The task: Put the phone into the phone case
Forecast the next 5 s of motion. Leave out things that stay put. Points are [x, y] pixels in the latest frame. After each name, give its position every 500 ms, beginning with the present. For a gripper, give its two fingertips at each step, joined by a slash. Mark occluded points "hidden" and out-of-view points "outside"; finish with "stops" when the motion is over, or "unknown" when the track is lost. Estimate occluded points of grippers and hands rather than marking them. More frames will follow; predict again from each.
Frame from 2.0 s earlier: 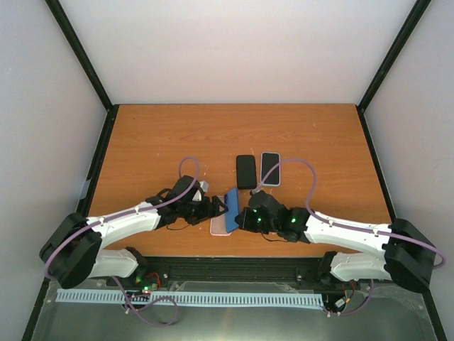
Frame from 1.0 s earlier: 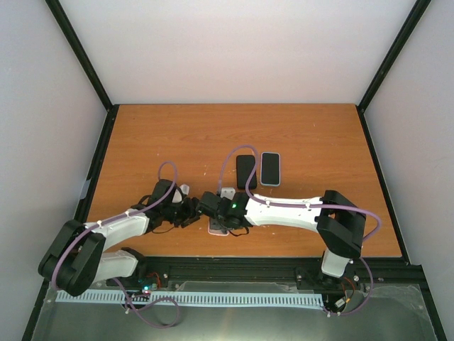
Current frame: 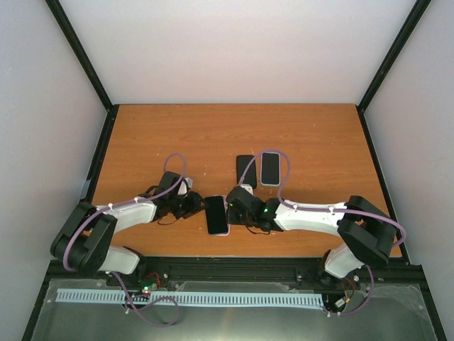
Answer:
robot's left gripper: [200, 209]/[208, 205] [206, 207]/[209, 205] [209, 206]/[213, 204] [206, 201]/[214, 199] [208, 201]/[212, 200] [211, 202]/[216, 200] [208, 205]/[216, 202] [212, 211]/[214, 210] [211, 212]/[216, 209] stops
robot's right gripper: [227, 213]/[233, 213] [225, 207]/[232, 208] [226, 208]/[231, 209] [225, 206]/[230, 206] [224, 205]/[229, 206] [225, 205]/[230, 206] [227, 206]/[234, 208] [224, 210]/[231, 213] [221, 207]/[228, 210] [220, 206]/[226, 209] [217, 209]/[221, 212]

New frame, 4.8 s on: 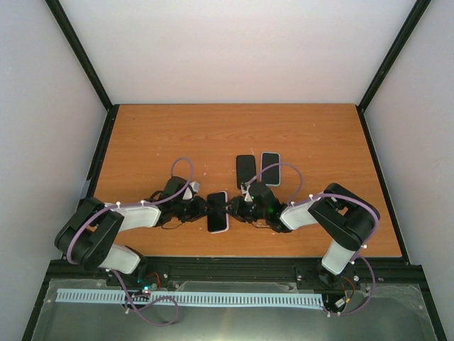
blue phone with black screen: [217, 212] [216, 211] [217, 202] [220, 196] [222, 199] [218, 206] [217, 206] [218, 206] [218, 207] [219, 201] [223, 192]
pink phone case: [218, 212] [217, 211] [218, 203] [220, 196] [222, 199] [218, 206] [218, 207] [218, 207] [219, 207] [219, 202] [223, 192]
robot's left gripper: [209, 213]/[214, 210] [208, 214]/[217, 210] [203, 200]/[215, 194] [206, 188]/[206, 193] [207, 189]/[205, 193] [207, 189]/[206, 191] [209, 188]/[209, 188] [207, 189]/[207, 189] [209, 189]/[209, 189] [209, 190]/[211, 189] [211, 196]/[213, 195]
robot's right gripper: [219, 208]/[224, 211] [218, 211]/[220, 212] [223, 198]/[224, 199] [228, 195]/[227, 195] [229, 198]/[228, 198] [224, 205]/[223, 205] [222, 204]/[221, 205] [223, 203]/[222, 203] [225, 204]/[223, 205] [224, 200]/[223, 200] [229, 188]/[229, 188]

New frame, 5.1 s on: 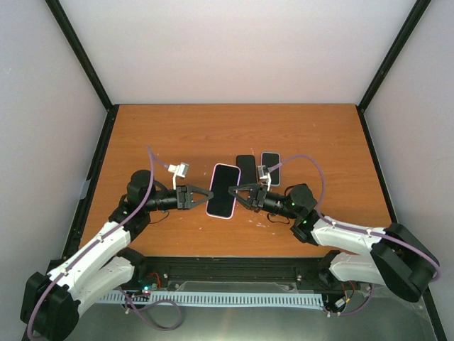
blue phone with black screen: [223, 190] [224, 189] [225, 189] [226, 192] [225, 191] [215, 184] [201, 178] stops
pink phone case: [223, 191] [224, 189] [225, 189] [226, 192] [225, 192] [215, 185] [201, 179] stops
robot's left gripper: [211, 196]/[213, 195] [213, 198]/[213, 198] [213, 199]/[214, 199] [214, 202]/[214, 203] [214, 201]/[214, 201] [210, 194]/[212, 194] [193, 189]/[194, 187] [195, 182]/[197, 179] [186, 185]/[199, 171] [175, 167]/[191, 158] [175, 163]/[188, 162]
robot's right gripper: [229, 189]/[229, 190] [229, 186]/[229, 187] [230, 185]/[232, 186] [237, 173]/[239, 175] [240, 174]/[241, 174] [246, 175]/[257, 181] [259, 183]/[272, 189] [264, 186]/[278, 192] [266, 186]/[283, 193] [276, 175]/[295, 182] [281, 175]/[301, 181]

